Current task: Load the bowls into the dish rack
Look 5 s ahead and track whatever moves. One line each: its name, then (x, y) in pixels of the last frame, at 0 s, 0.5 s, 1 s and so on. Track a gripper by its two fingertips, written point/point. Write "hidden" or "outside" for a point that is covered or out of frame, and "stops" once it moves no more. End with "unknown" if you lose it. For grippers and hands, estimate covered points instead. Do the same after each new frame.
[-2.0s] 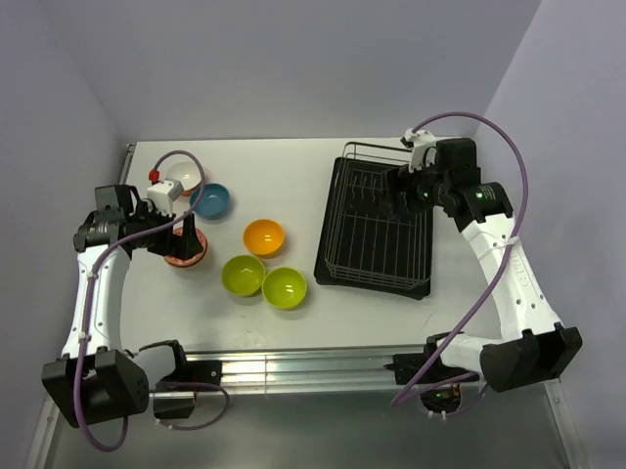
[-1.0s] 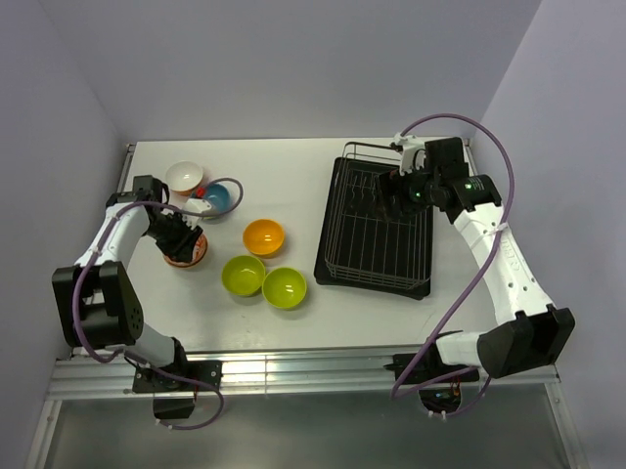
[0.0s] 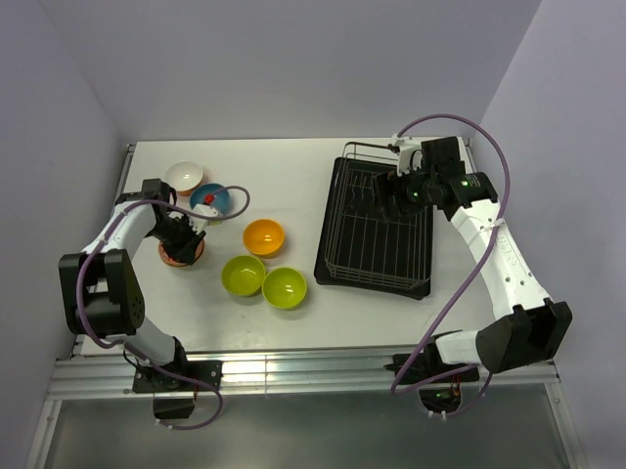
orange patterned bowl: (182, 247) (182, 245) (180, 234) hidden (283, 221) (288, 204) (293, 197) (297, 196) (297, 196) (297, 196) (314, 192)
robot's left gripper: (192, 261)/(193, 263) (189, 257)/(190, 258) (190, 248)/(190, 249) (228, 237)/(228, 238) (276, 248)/(276, 250) (287, 227)/(287, 228) (292, 229)/(292, 230) (299, 222)/(299, 223) (301, 224)/(301, 225) (301, 224)/(301, 226) (288, 194)/(301, 229)
robot's right gripper: (372, 215)/(401, 203) (371, 214)/(400, 202) (363, 211)/(390, 202) (350, 195)/(375, 193) (323, 203)/(343, 206) (307, 208)/(323, 218) (302, 206)/(315, 218) (297, 204)/(309, 217) (298, 201)/(306, 212) (298, 202)/(305, 211) (310, 200)/(318, 206)

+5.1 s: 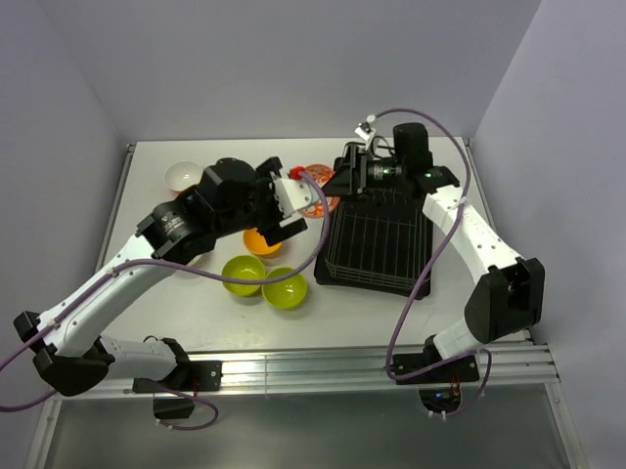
orange patterned bowl: (318, 191) (378, 152) (408, 156) (410, 164) hidden hidden hidden hidden hidden hidden (401, 182)
robot's left gripper: (283, 183)/(299, 220) (264, 169)/(287, 198) (256, 186)/(279, 211) (252, 190)/(275, 215) (251, 191)/(274, 217) (251, 191)/(274, 217) (251, 191)/(274, 217) (251, 191)/(274, 217) (251, 191)/(274, 217) (233, 188)/(258, 208) (163, 209)/(187, 209)
robot's right gripper: (318, 192)/(328, 196) (379, 153)/(398, 143) (404, 163)/(420, 145) (410, 173)/(421, 151) (409, 177)/(417, 156) (410, 182)/(416, 161) (411, 181)/(416, 162) (412, 185)/(417, 162) (409, 199)/(414, 175) (406, 196)/(416, 165) (389, 164)/(412, 133)

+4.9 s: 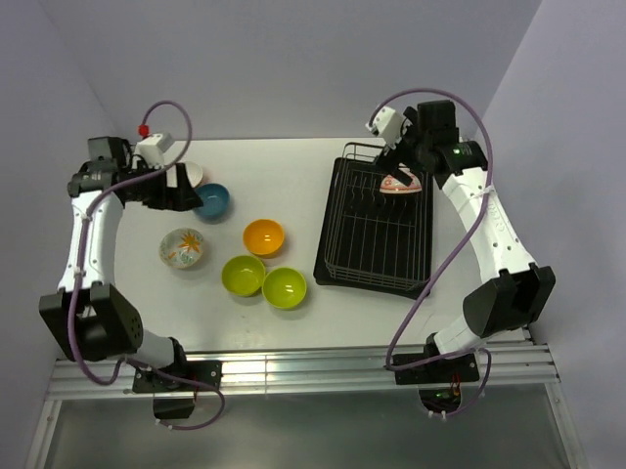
white floral bowl: (183, 248) (183, 248) (183, 248) (182, 246) (196, 225) (247, 209) (284, 214) (291, 214) (295, 214) (310, 206) (339, 182)
robot's left gripper: (177, 200)/(203, 203) (149, 248)/(171, 246) (158, 254)/(170, 253) (169, 251)/(170, 250) (180, 220)/(181, 220) (237, 186)/(238, 187) (281, 194)/(282, 195) (287, 193)/(287, 194) (287, 195)/(287, 196) (282, 185)/(292, 201) (273, 187)/(293, 210)
robot's right gripper: (396, 169)/(416, 138) (364, 171)/(388, 148) (352, 181)/(375, 163) (355, 174)/(381, 154) (351, 176)/(374, 155) (326, 192)/(341, 179) (301, 208)/(312, 197) (295, 217)/(303, 209) (296, 219)/(303, 214) (306, 219)/(313, 213) (341, 186)/(352, 175)

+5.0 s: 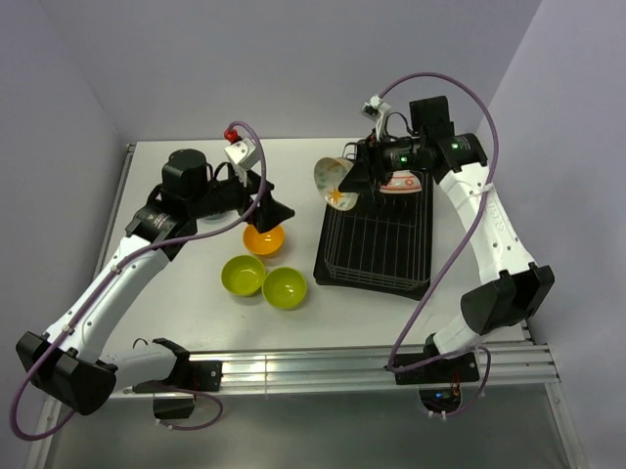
white floral bowl: (337, 183) (365, 171) (372, 163) (370, 164) (367, 171) hidden hidden hidden hidden hidden hidden
robot's left gripper: (274, 187)/(294, 210) (247, 177)/(268, 186) (239, 185)/(260, 192) (235, 187)/(256, 194) stops
robot's right gripper: (338, 188)/(349, 177) (364, 181)/(377, 164) (372, 174)/(384, 154) (367, 172)/(376, 151) (363, 184)/(370, 162) (364, 183)/(369, 160) (366, 182)/(370, 159) (368, 182)/(370, 159) (369, 182)/(370, 159) (371, 184)/(369, 161) (370, 187)/(369, 162)

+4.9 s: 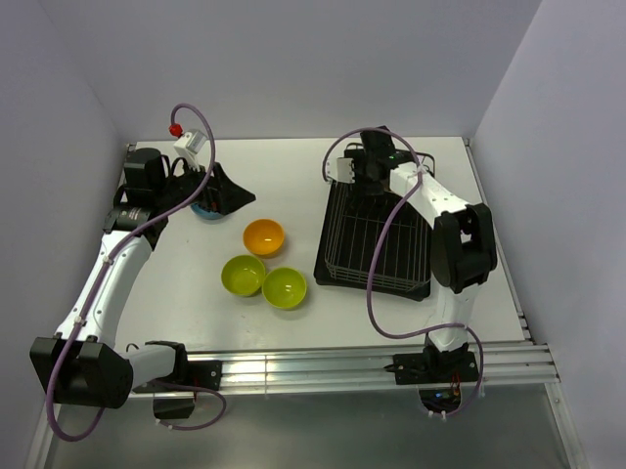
robot's left gripper: (234, 189)/(254, 196) (234, 189)/(254, 196) (233, 188)/(254, 196) (234, 188)/(254, 196) (234, 188)/(254, 196) (233, 188)/(254, 195) (234, 191)/(254, 198) (234, 192)/(254, 199) (230, 194)/(251, 203) (207, 212)/(232, 220) (206, 260)/(224, 267)
robot's right gripper: (370, 187)/(369, 162) (370, 187)/(368, 163) (370, 184)/(370, 160) (369, 177)/(373, 153) (364, 180)/(372, 158) (362, 182)/(372, 161) (363, 189)/(373, 169) (363, 194)/(375, 166) (364, 195)/(377, 167) (362, 185)/(381, 156) (357, 214)/(381, 192)

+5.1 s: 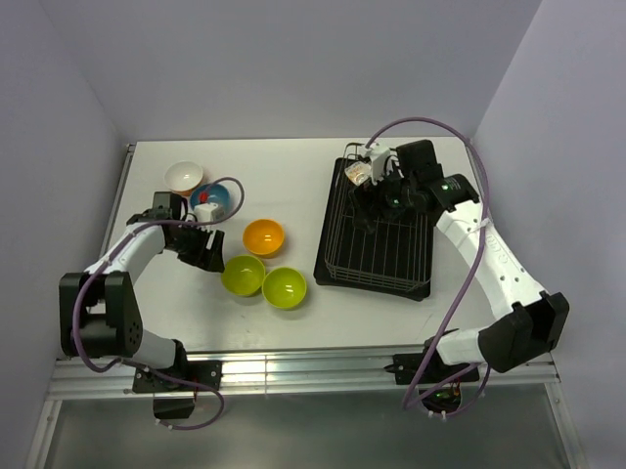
lime green bowl: (244, 276) (239, 275) (238, 251) (257, 202) (296, 193) (309, 187) (311, 186) (311, 187) (316, 188) (342, 192) (363, 209)
robot's left gripper: (206, 262)/(223, 269) (217, 270)/(229, 274) (227, 266)/(227, 266) (252, 193)/(252, 193) (301, 191)/(302, 191) (309, 187)/(309, 187) (309, 187)/(309, 187) (311, 188)/(312, 188) (308, 192)/(314, 191) (263, 166)/(281, 164) (232, 169)/(257, 169)
robot's right gripper: (354, 222)/(378, 203) (347, 223)/(372, 207) (337, 220)/(360, 209) (325, 198)/(345, 197) (317, 186)/(336, 187) (310, 199)/(327, 202) (308, 199)/(324, 201) (308, 197)/(322, 199) (311, 197)/(325, 199) (337, 200)/(355, 202) (349, 220)/(371, 221)

